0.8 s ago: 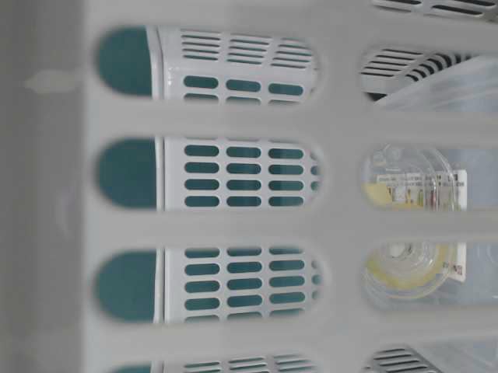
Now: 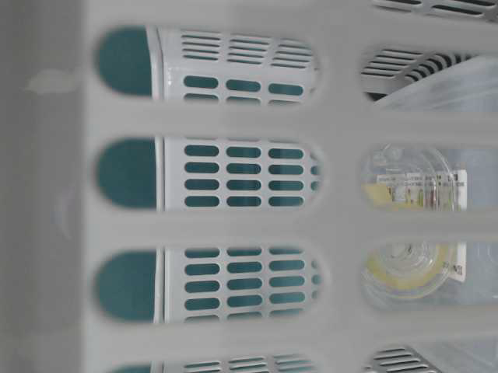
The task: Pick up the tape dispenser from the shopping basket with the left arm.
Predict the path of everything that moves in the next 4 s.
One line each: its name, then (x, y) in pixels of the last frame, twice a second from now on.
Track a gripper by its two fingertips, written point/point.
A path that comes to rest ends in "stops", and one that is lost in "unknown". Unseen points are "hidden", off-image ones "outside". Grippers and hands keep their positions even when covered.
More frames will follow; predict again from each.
clear tape dispenser with yellow tape: (410, 224) (410, 224) (408, 224) (266, 219) (173, 216) hidden hidden hidden hidden
black robot gripper: outside (218, 286)/(204, 330) (329, 260)/(318, 232) (250, 252)/(239, 232) (198, 247)/(187, 232) outside outside outside outside

